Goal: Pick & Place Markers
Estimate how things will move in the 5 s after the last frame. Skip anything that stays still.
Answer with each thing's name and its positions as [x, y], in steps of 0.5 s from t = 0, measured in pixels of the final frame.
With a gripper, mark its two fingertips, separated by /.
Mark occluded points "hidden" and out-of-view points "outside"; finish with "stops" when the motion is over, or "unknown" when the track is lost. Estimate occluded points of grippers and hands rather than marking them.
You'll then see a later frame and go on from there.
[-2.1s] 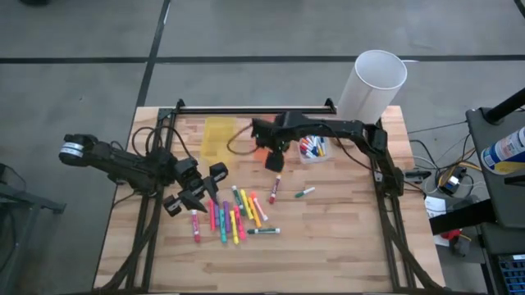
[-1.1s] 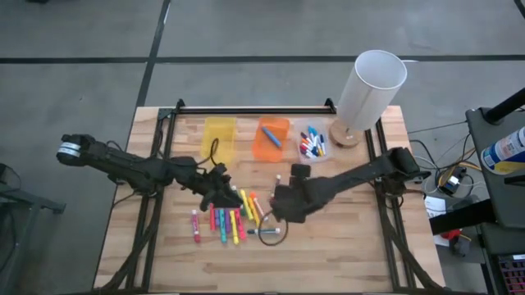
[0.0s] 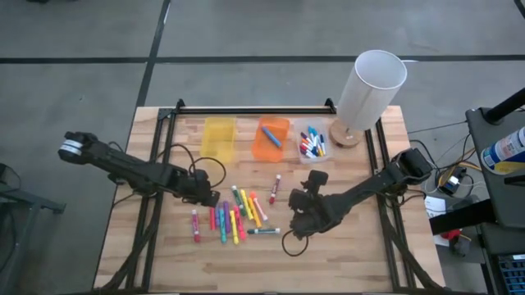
pink marker: [212, 215] [210, 214] [207, 214] [205, 213] [211, 204] [227, 184] [240, 150] [259, 136] [265, 134] stops
magenta and white marker: [196, 225] [196, 225] [194, 225] [181, 228] [160, 232] stops
robot's left gripper: [208, 201]/[213, 203] [209, 205]/[214, 207] [208, 206]/[213, 208] [210, 204]/[211, 205] [217, 197]/[219, 198] [235, 175]/[236, 176] [248, 141]/[249, 142] [262, 125]/[264, 126] [273, 126]/[275, 127] [271, 124]/[275, 127] [259, 129]/[264, 132]

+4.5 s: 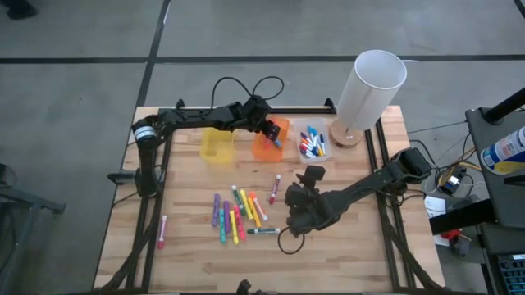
violet marker: [215, 210] [215, 210] [215, 210] [215, 210] [215, 210] [215, 210] [213, 209] [211, 209] [215, 207] [232, 195] [245, 169]
robot's left gripper: [271, 124]/[275, 127] [259, 129]/[264, 132] [245, 147]/[250, 151] [228, 179]/[234, 184] [215, 193]/[221, 197] [216, 197]/[222, 200] [215, 198]/[221, 200] [215, 198]/[218, 199] [222, 198]/[225, 200] [245, 184]/[247, 186] [252, 157]/[254, 158]

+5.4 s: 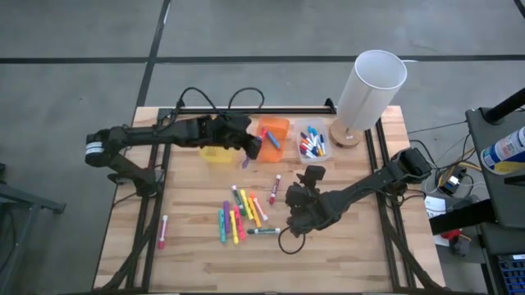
violet marker: [252, 152] [259, 135] [265, 134] [269, 136] [270, 138] [270, 139] [269, 140] [266, 141] stops
robot's left gripper: [259, 138]/[261, 140] [262, 117]/[263, 118] [273, 118]/[275, 119] [278, 125]/[280, 126] [276, 128]/[278, 129] [274, 128]/[276, 129] [272, 127]/[277, 130] [273, 129]/[279, 131] [256, 135]/[262, 138] [248, 158]/[254, 163] [233, 179]/[238, 186]

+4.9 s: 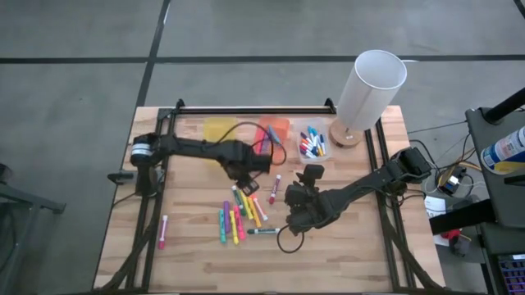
teal marker: [222, 226] [222, 226] [222, 226] [222, 226] [221, 225] [212, 225] [208, 220] [218, 203] [237, 182] [251, 158] [260, 140]
robot's left gripper: [236, 175]/[241, 182] [213, 189]/[220, 195] [217, 211]/[224, 215] [218, 216]/[225, 219] [216, 216]/[223, 220] [217, 217]/[219, 219] [211, 211]/[214, 212] [225, 191]/[227, 193] [247, 170]/[249, 171] [258, 146]/[260, 147] [262, 124]/[263, 125]

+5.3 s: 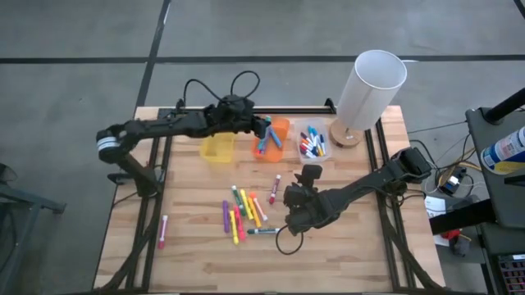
robot's left gripper: [267, 121]/[269, 121] [274, 124]/[275, 125] [276, 130]/[277, 131] [273, 128]/[278, 130] [271, 124]/[277, 126] [256, 140]/[262, 143] [239, 181]/[244, 185] [223, 199]/[229, 202] [223, 203]/[229, 206] stops

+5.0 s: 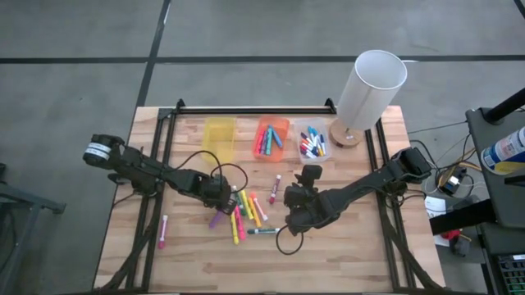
purple marker: [220, 214] [231, 193] [243, 173] [253, 148] [263, 131] [267, 132] [267, 135] stops
robot's left gripper: [224, 206]/[226, 207] [230, 193]/[232, 194] [249, 163]/[251, 165] [256, 138]/[258, 139] [267, 113]/[269, 114] [272, 121]/[274, 122] [272, 125]/[274, 126] [271, 124]/[274, 126] [270, 124]/[276, 128] [266, 127]/[272, 130] [256, 144]/[262, 149]

